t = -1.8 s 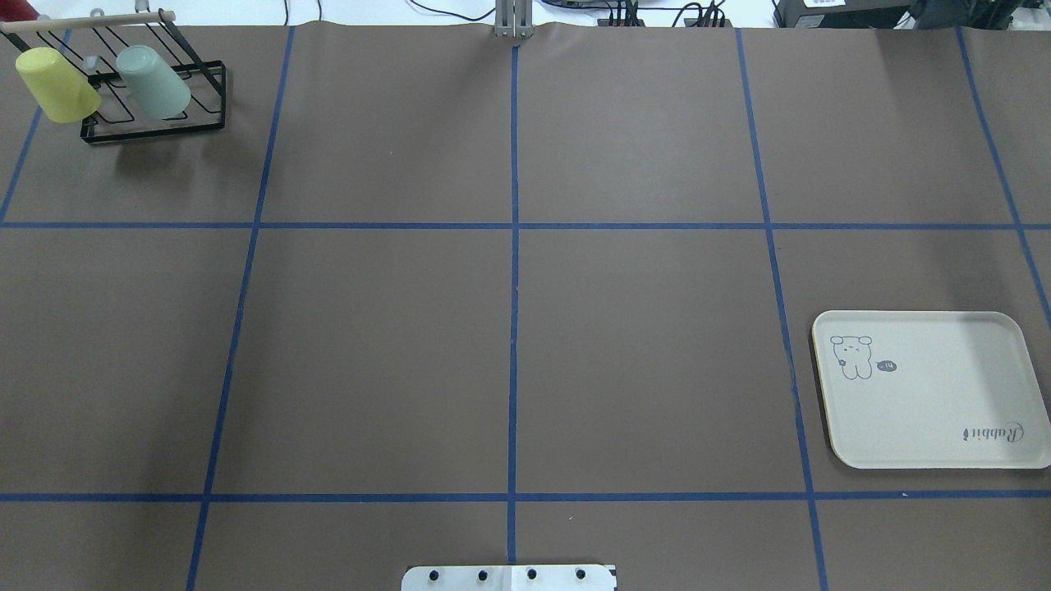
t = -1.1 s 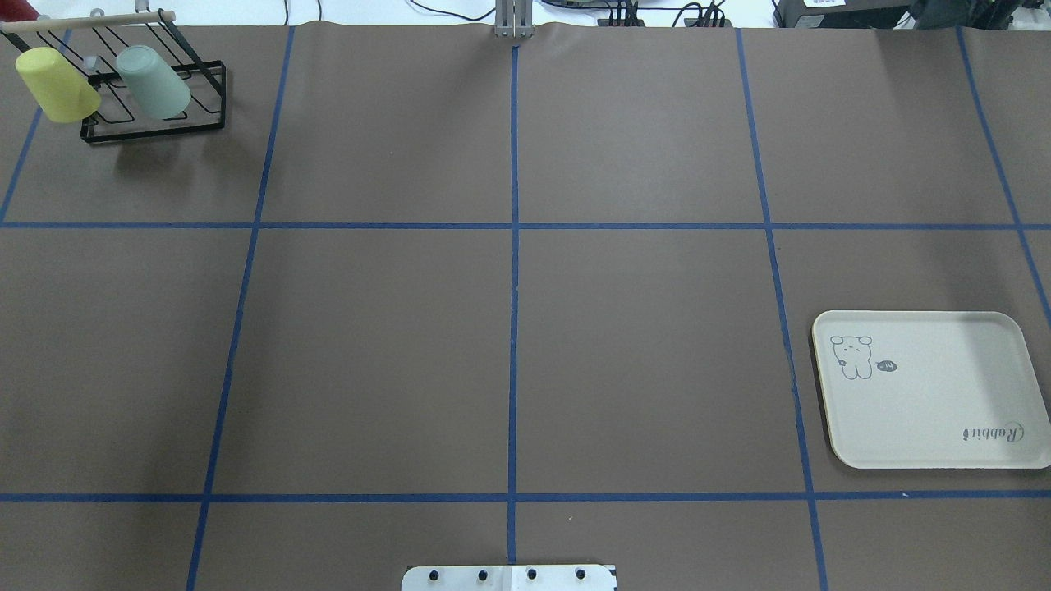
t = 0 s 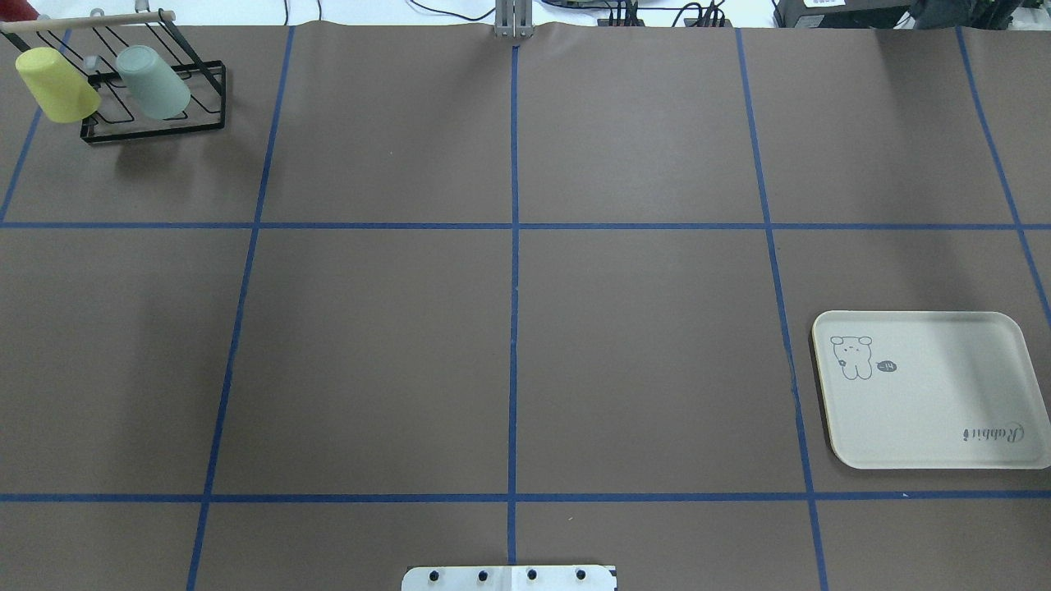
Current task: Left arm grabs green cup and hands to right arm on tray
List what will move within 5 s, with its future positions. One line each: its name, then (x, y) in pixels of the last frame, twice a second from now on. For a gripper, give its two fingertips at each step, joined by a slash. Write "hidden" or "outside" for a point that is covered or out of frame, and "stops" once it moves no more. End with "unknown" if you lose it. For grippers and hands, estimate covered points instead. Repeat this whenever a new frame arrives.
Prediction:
pale green cup: (153, 80) (153, 80) (153, 80) (153, 80) (153, 80) (153, 80) (153, 80) (153, 80) (151, 73) (147, 61) (139, 45)
robot's left gripper: outside outside (51, 32)/(111, 38) (107, 50)/(169, 58) (109, 62)/(171, 70) (109, 64)/(170, 73) (114, 64)/(171, 72) (117, 65)/(169, 73) (123, 63)/(164, 69) (113, 44)/(155, 49) (101, 22)/(142, 24)
robot's right gripper: outside (1028, 162)/outside (979, 153)/(1041, 143) (963, 152)/(1025, 142) stops

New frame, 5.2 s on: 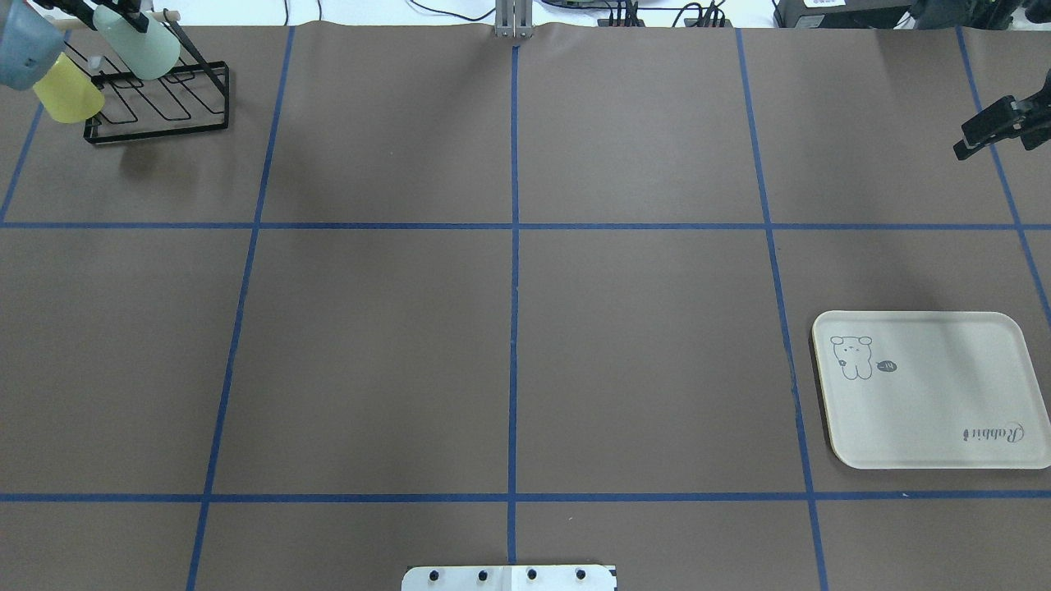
pale green cup: (136, 41) (115, 8) (126, 9) (190, 17) (241, 28) (302, 50) (352, 84) (393, 126) (429, 157) (463, 181) (479, 202)
robot's left gripper: (93, 9)/(134, 11) outside outside (155, 1)/outside (207, 28)/(245, 2) (270, 57)/(298, 16) (321, 99)/(342, 44) (357, 151)/(379, 89) (396, 186)/(414, 120) (428, 210)/(444, 143) (440, 227)/(458, 162)
robot's right gripper: (960, 153)/(1022, 143) (959, 151)/(1021, 142) (938, 129)/(999, 123) (882, 84)/(939, 96) (824, 57)/(871, 91) (775, 48)/(812, 96) (737, 55)/(765, 105) (680, 84)/(691, 138) (657, 106)/(638, 173) (628, 155)/(584, 228) (611, 172)/(562, 247)

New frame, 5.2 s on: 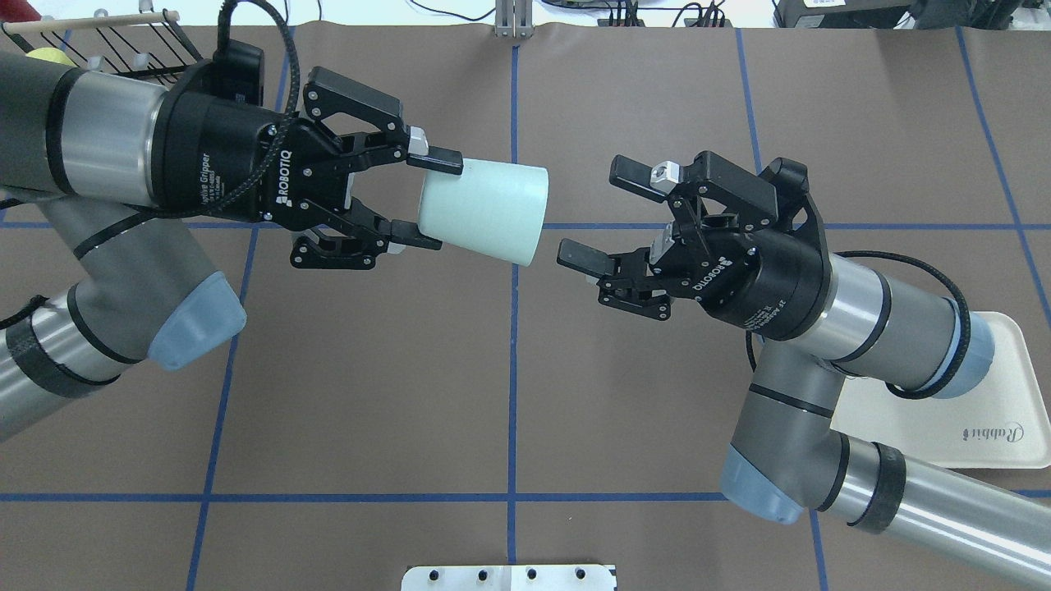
pale green cup: (484, 210) (492, 226) (499, 241) (503, 247) (504, 247) (504, 248) (501, 231) (520, 222) (540, 212) (580, 184) (658, 160)
robot's left gripper: (445, 236)/(464, 172) (460, 265)/(481, 204) (461, 270)/(482, 208) (461, 271)/(483, 210) (461, 271)/(483, 210) (462, 275)/(484, 215) (459, 280)/(484, 208) (446, 281)/(476, 199) (431, 283)/(460, 204) (360, 252)/(384, 193) (234, 183)/(264, 154)
robot's right gripper: (606, 171)/(559, 246) (596, 164)/(551, 239) (580, 160)/(541, 234) (561, 170)/(536, 220) (551, 180)/(537, 211) (553, 184)/(538, 215) (536, 195)/(535, 200) (539, 194)/(537, 198) (563, 185)/(562, 188) (595, 153)/(596, 156) (658, 130)/(659, 132)

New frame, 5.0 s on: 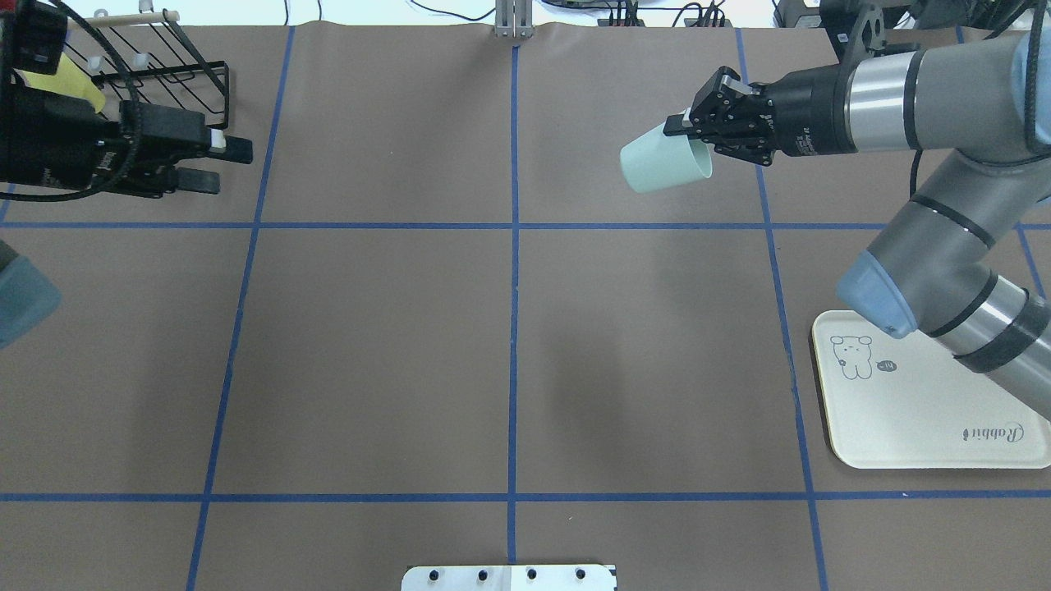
pale green cup: (665, 158) (725, 138) (813, 122) (905, 146) (952, 208) (962, 264) (968, 319) (981, 342) (983, 350) stops
robot's left gripper: (221, 181)/(251, 154) (52, 154)/(97, 160) outside outside outside outside outside stops
robot's right gripper: (664, 129)/(665, 131) (739, 102)/(742, 104) (819, 96)/(821, 97) (895, 137)/(898, 137) (933, 201)/(936, 201) (942, 264)/(945, 263) (945, 310)/(948, 310) (963, 337)/(966, 337) (967, 346)/(970, 345) (945, 346)/(985, 340) (946, 331)/(1012, 321)

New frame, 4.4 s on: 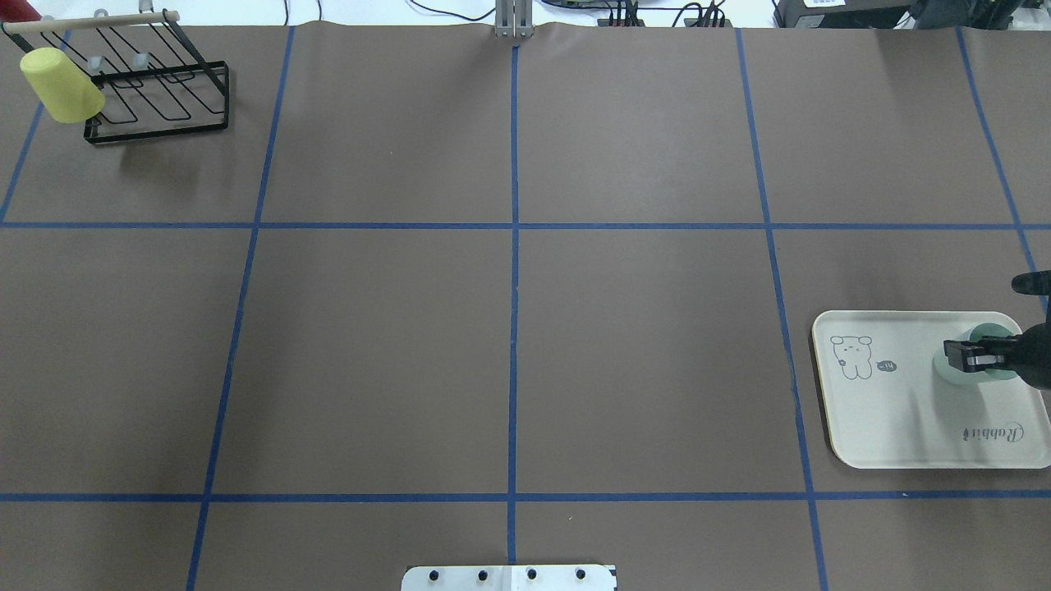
robot's right gripper: (951, 346)/(982, 342) (937, 341)/(1003, 332) (988, 280)/outside outside outside outside outside outside outside outside outside

